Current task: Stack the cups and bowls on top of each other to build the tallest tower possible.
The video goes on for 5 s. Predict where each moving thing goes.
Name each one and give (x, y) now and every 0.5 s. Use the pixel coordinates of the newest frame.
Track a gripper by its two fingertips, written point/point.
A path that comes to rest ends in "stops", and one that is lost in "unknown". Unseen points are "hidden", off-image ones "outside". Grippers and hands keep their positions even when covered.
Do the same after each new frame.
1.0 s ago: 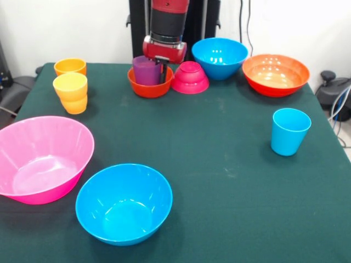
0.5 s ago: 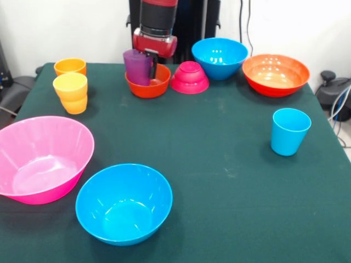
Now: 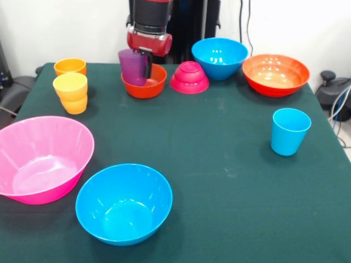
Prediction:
purple translucent cup: (133, 67) (136, 77) (134, 79) (133, 79) (136, 85) (149, 96) (162, 106) (163, 106) (161, 106) (160, 106) (152, 106)
small orange bowl: (144, 81) (138, 85) (138, 86) (138, 87) (143, 91) (154, 105) (166, 114) (167, 114) (166, 115) (165, 115) (162, 117)
gripper: (146, 77)/(146, 77) (151, 90)/(151, 90) (147, 92)/(147, 92) (147, 94)/(147, 94) (151, 98)/(151, 98) (166, 110)/(166, 110) (180, 118)/(180, 118) (178, 121)/(178, 121) (175, 122)/(175, 122) (174, 122)/(174, 122) (176, 122)/(161, 118)

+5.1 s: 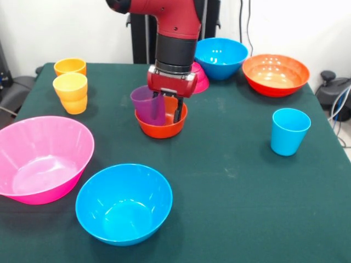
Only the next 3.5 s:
purple translucent cup: (149, 106) (146, 105) (155, 108) (159, 107) (165, 108) (169, 109) stops
gripper: (175, 123)/(158, 119) (168, 118)/(152, 114) (155, 77)/(139, 73) (159, 48)/(143, 44) (173, 45)/(156, 41) (178, 49)/(161, 46) (194, 63)/(177, 61) (198, 64)/(181, 62)

